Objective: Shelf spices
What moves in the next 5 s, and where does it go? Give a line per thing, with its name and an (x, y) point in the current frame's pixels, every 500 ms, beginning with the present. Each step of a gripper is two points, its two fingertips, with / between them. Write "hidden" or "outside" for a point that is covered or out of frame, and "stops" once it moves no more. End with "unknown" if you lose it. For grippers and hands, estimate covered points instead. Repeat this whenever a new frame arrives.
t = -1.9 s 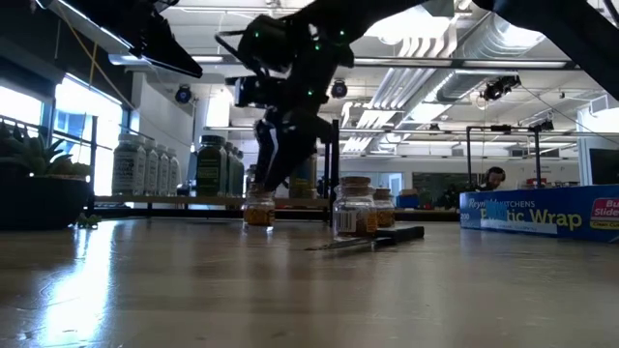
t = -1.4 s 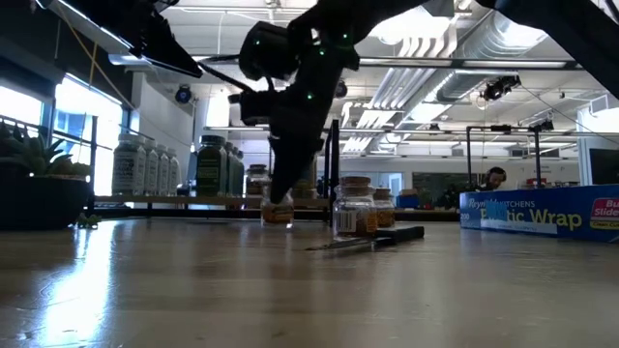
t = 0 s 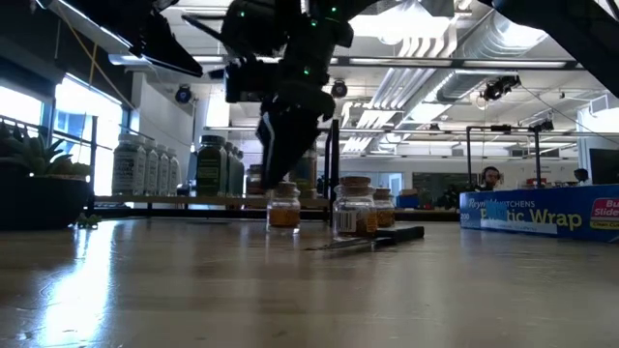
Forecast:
small corked glass spice jar with orange label: (283, 208) (402, 210) (407, 211) (404, 211) (406, 211) (432, 210) (435, 210) (435, 210) (434, 210) (379, 158) (289, 141)
black-handled knife: (371, 239) (377, 238) (385, 238) (385, 238) (385, 238) (405, 240) (414, 241) stops
robot's left gripper: (204, 75)/(203, 72) (203, 76)/(202, 73) (196, 86)/(194, 83) (204, 75)/(203, 72) (201, 79)/(200, 75) (202, 78)/(201, 74) stops
robot's right gripper: (267, 187)/(260, 187) (350, 182)/(340, 191) (413, 182)/(393, 183) (414, 199)/(386, 195) (427, 191)/(399, 192) (451, 148)/(441, 178) (461, 185)/(420, 187) (439, 189)/(405, 187) (457, 214)/(422, 209) (418, 177)/(402, 176) (249, 71)/(252, 72)

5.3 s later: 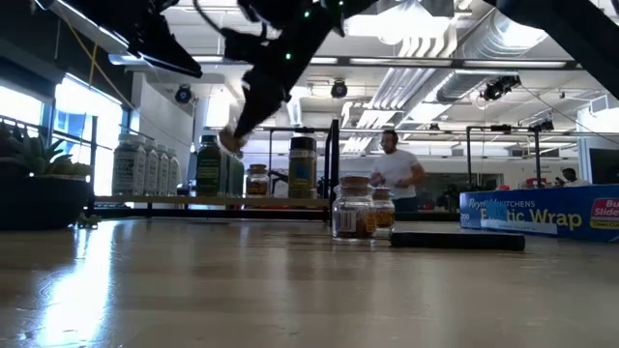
small corked glass spice jar with orange label: (232, 138) (251, 177) (220, 111) (221, 94) (226, 99) (223, 97) (222, 96) (225, 92) (227, 88) stops
robot's left gripper: (203, 76)/(201, 71) (204, 74)/(203, 70) (199, 87)/(197, 85) (203, 93)/(201, 91) (210, 99)/(208, 98) (216, 98)/(213, 96) (216, 97)/(212, 95) (215, 97)/(211, 96) (215, 97)/(211, 96) (215, 97)/(212, 97) (216, 93)/(216, 93)
robot's right gripper: (237, 128)/(240, 125) (252, 172)/(252, 164) (219, 87)/(223, 85) (224, 89)/(227, 87) (221, 88)/(225, 86) (218, 86)/(221, 85) (219, 85)/(222, 84) (217, 80)/(220, 80) (221, 76)/(224, 76) (224, 76)/(227, 76) (218, 69)/(221, 70)

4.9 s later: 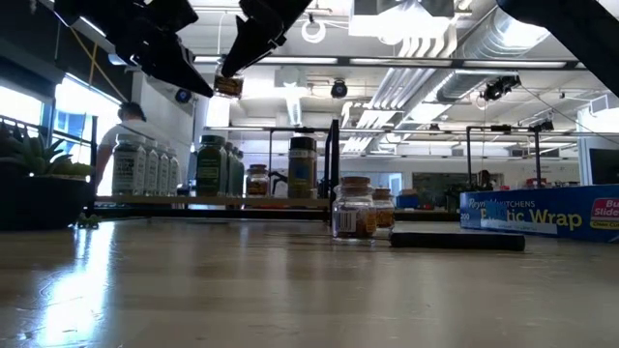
small corked glass spice jar with orange label: (229, 79) (233, 107) (236, 136) (244, 156) (253, 160) (257, 156) (260, 156) (251, 160) (243, 173) (239, 180) (246, 180)
small corked glass spice jar with dark label: (257, 181) (257, 181) (257, 181) (258, 181) (262, 181) (265, 182) (271, 183) stops
robot's left gripper: (216, 94)/(215, 94) (217, 92)/(217, 92) (197, 78)/(197, 78) (194, 71)/(194, 71) stops
robot's right gripper: (219, 70)/(222, 71) (214, 65)/(217, 66) (227, 110)/(233, 111) (234, 149)/(242, 147) (242, 153)/(247, 150) (250, 152)/(253, 145) (253, 156)/(256, 150) (242, 152)/(245, 147) (239, 169)/(248, 164) (234, 167)/(245, 159) (230, 167)/(240, 162)

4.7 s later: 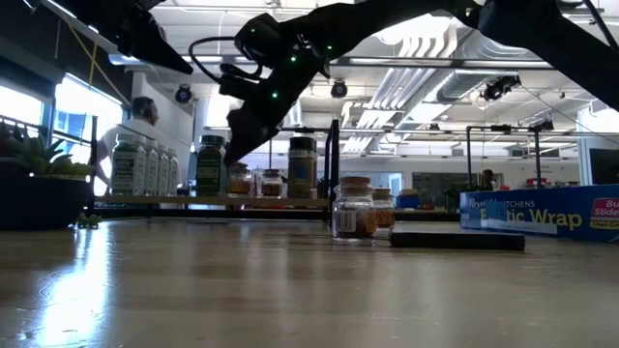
small corked glass spice jar with orange label: (239, 180) (251, 180) stops
robot's left gripper: (193, 72)/(193, 72) (193, 72)/(193, 72) (193, 72)/(193, 72) (193, 72)/(193, 72) (194, 72)/(194, 72) (222, 79)/(222, 79) (273, 119)/(273, 119) (270, 167)/(270, 167) (279, 166)/(279, 166) (276, 170)/(276, 170) (275, 160)/(275, 160)
robot's right gripper: (227, 163)/(237, 156) (233, 159)/(245, 157) (239, 157)/(249, 157) (241, 145)/(252, 145) (261, 133)/(270, 132) (292, 85)/(292, 85) (352, 40)/(352, 40) (388, 48)/(388, 48) (398, 63)/(398, 63) stops

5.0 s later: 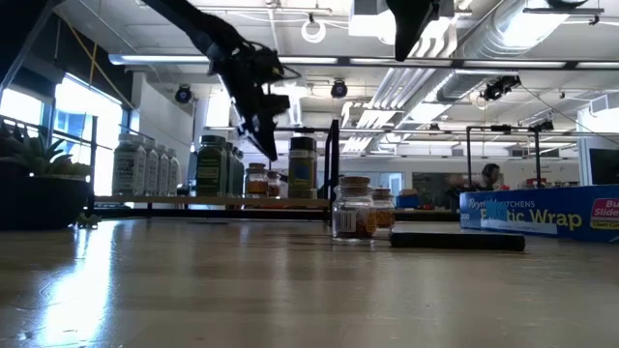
robot's left gripper: (275, 160)/(275, 160) (259, 142)/(260, 141) (260, 155)/(260, 152) (258, 170)/(256, 169) (256, 179)/(250, 176) (262, 179)/(256, 178) (262, 178)/(250, 179) (263, 178)/(245, 179) (268, 177)/(251, 180) stops

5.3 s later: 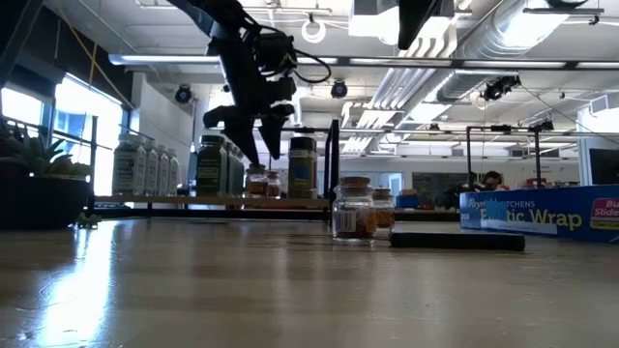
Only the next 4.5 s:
robot's left gripper: (276, 159)/(256, 164) (274, 154)/(261, 160) (276, 160)/(264, 166) (270, 159)/(255, 164) (258, 158)/(245, 163) (265, 161)/(253, 167) (256, 150)/(242, 157) (252, 155)/(236, 158) (254, 161)/(240, 168) (254, 156)/(243, 162)

